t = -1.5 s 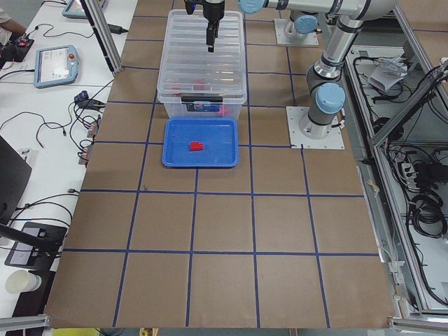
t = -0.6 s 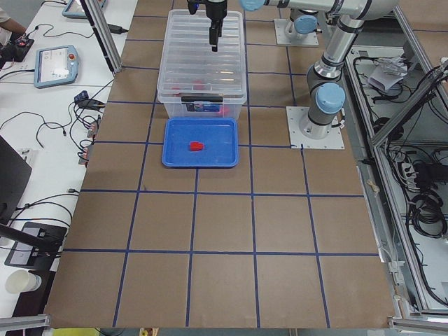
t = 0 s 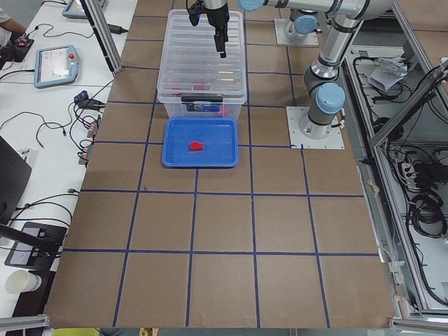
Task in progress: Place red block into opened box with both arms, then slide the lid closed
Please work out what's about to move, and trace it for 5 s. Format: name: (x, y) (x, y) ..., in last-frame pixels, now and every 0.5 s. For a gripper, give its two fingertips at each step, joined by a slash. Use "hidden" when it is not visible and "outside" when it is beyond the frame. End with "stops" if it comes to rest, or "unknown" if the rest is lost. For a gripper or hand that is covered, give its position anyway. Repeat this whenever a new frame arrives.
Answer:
red block: (197, 146) (197, 146) (197, 146) (197, 146) (197, 146) (197, 147) (197, 148) (195, 128) (194, 105) (192, 83) (196, 86)
clear ribbed plastic lid: (203, 52) (203, 52) (203, 52) (203, 52) (203, 52) (203, 50) (203, 47) (203, 41) (204, 34) (204, 27) (205, 25)
left gripper: (223, 57)/(223, 54) (211, 93)/(211, 89) (200, 127)/(200, 123) (195, 140)/(196, 136) (191, 152)/(192, 147) (194, 151)/(194, 147) (196, 151)/(196, 146) (194, 130)/(194, 126) (192, 108)/(192, 104) (191, 86)/(191, 82) (195, 89)/(195, 84)

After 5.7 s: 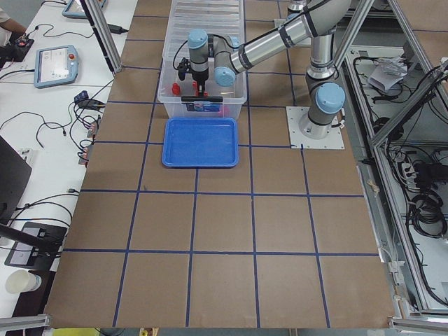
clear ribbed plastic lid: (205, 24) (205, 24) (205, 24) (205, 24) (205, 24) (205, 24) (205, 25) (205, 31) (204, 38) (204, 44) (203, 49)
left gripper: (201, 97)/(201, 92) (199, 89)/(199, 85) (196, 82)/(197, 78) (194, 75)/(195, 71) (201, 56)/(201, 52) (207, 48)/(207, 44) stops

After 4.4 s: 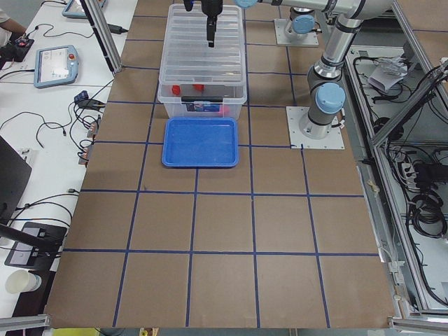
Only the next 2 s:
clear ribbed plastic lid: (204, 43) (203, 48) (203, 52) stops

